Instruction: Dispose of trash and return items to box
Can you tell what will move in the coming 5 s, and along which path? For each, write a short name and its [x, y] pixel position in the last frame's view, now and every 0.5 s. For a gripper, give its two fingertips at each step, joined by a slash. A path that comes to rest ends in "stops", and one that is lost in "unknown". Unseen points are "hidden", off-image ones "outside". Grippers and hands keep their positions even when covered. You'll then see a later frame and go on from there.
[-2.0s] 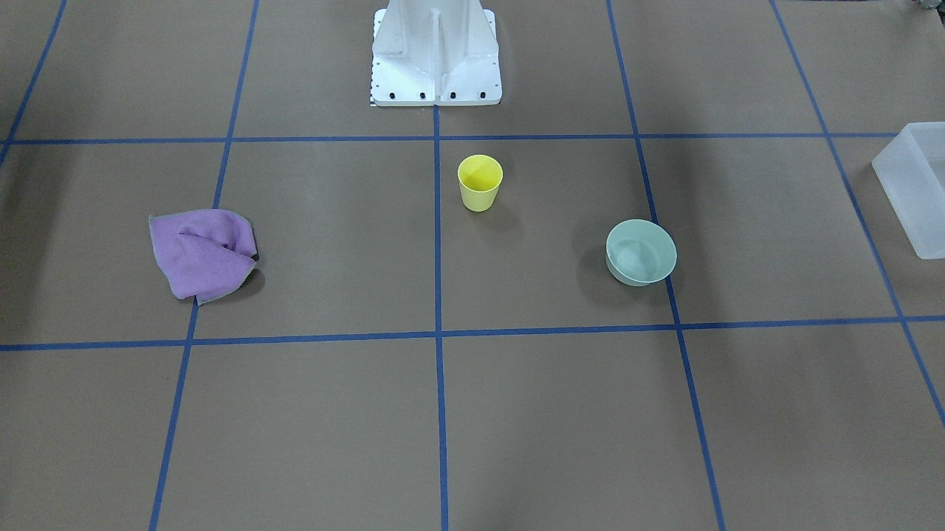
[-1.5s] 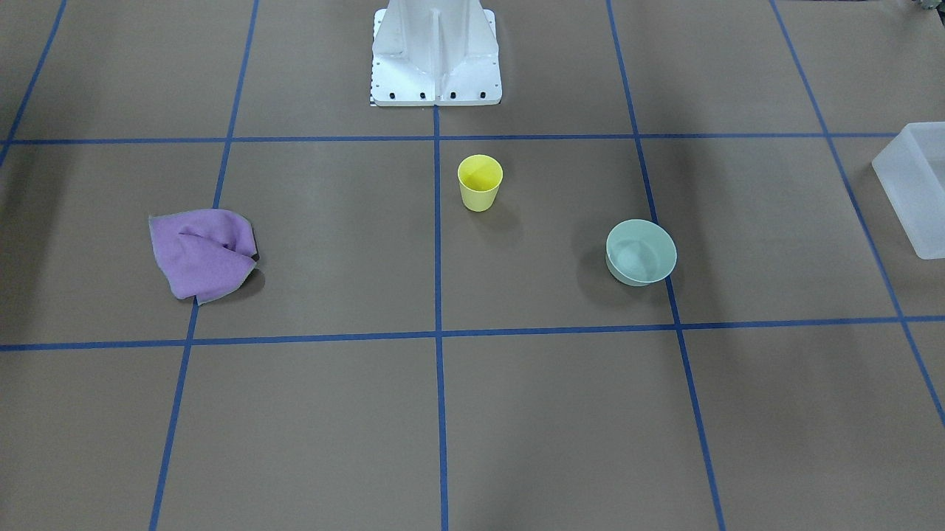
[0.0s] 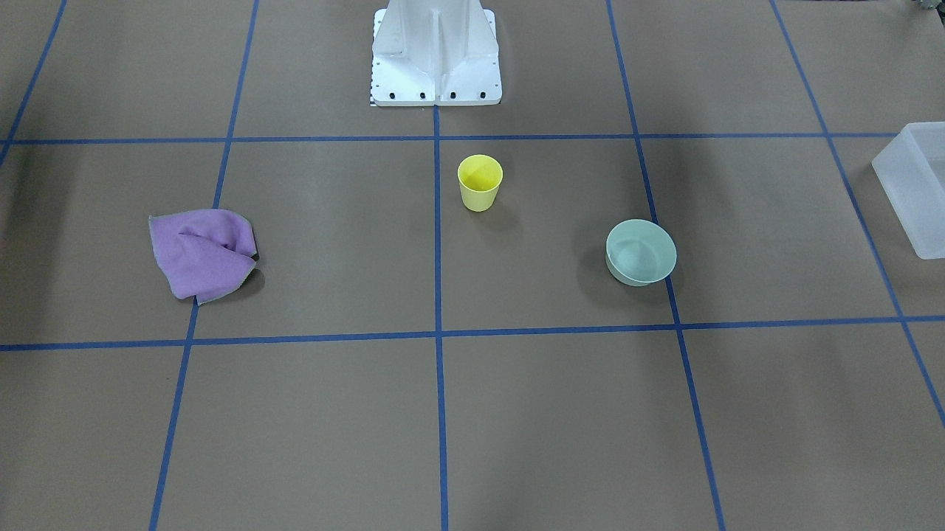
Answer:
mint green bowl: [641, 252] [641, 252] [641, 252] [641, 252] [641, 252] [641, 252] [647, 246] [659, 234] [681, 222] [797, 217] [914, 211]
robot's left gripper: outside outside outside [883, 221]/[836, 228] [748, 236]/[707, 245] [685, 244]/[646, 252] [656, 252]/[638, 256] [644, 226]/[643, 226] [708, 217]/[707, 217] [858, 220]/[857, 221] outside
robot's right gripper: outside outside outside outside outside outside outside outside [22, 242]/outside [165, 235]/[112, 261] [223, 229]/[177, 255]

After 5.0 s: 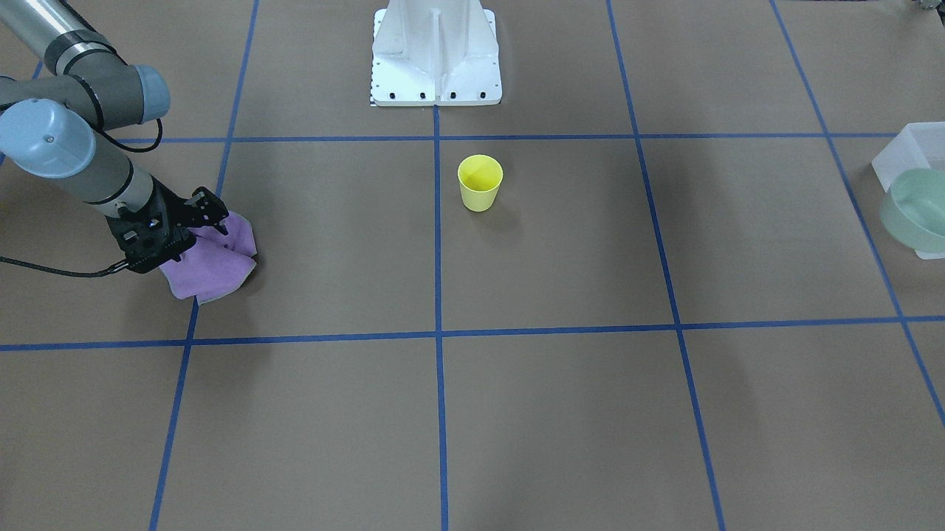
purple cloth: [202, 252] [209, 255] [160, 245] [104, 235] [62, 232] hidden hidden hidden hidden hidden hidden
robot's left gripper: outside outside outside outside outside outside outside/[940, 186] [764, 198]/[718, 206] [588, 179]/[539, 182] [542, 172]/[495, 175] [522, 176]/[478, 179]
robot's right gripper: [224, 229]/[178, 254] [206, 242]/[195, 248] [149, 219]/[146, 220] [92, 204]/[89, 204] [35, 204]/[31, 204] outside outside outside outside outside outside

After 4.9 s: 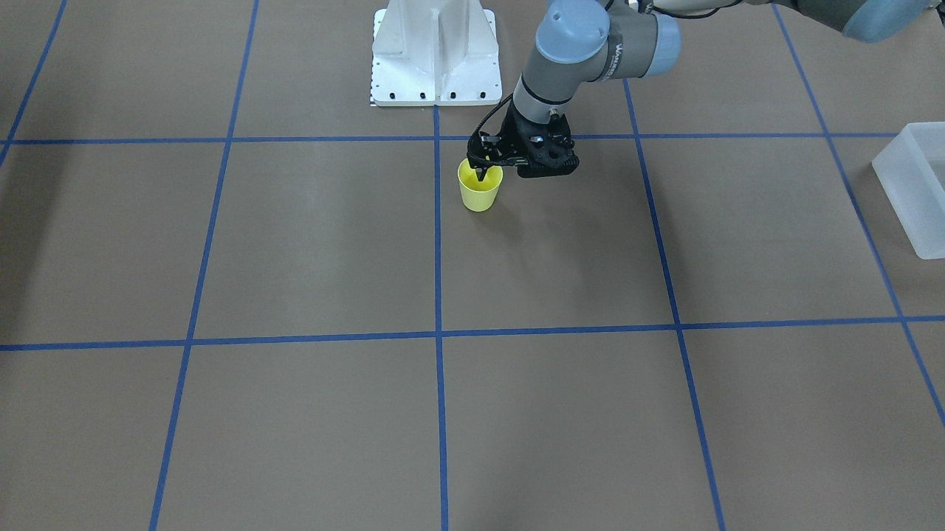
yellow cup: [480, 183] [478, 184] [507, 195] [555, 213] [603, 230] hidden hidden hidden hidden hidden hidden
robot's left gripper: [525, 174]/[480, 178] [506, 180]/[482, 182] [492, 175]/[491, 175] [521, 186]/[519, 186] [617, 224]/[616, 224] [856, 246]/[854, 246] outside outside outside outside outside

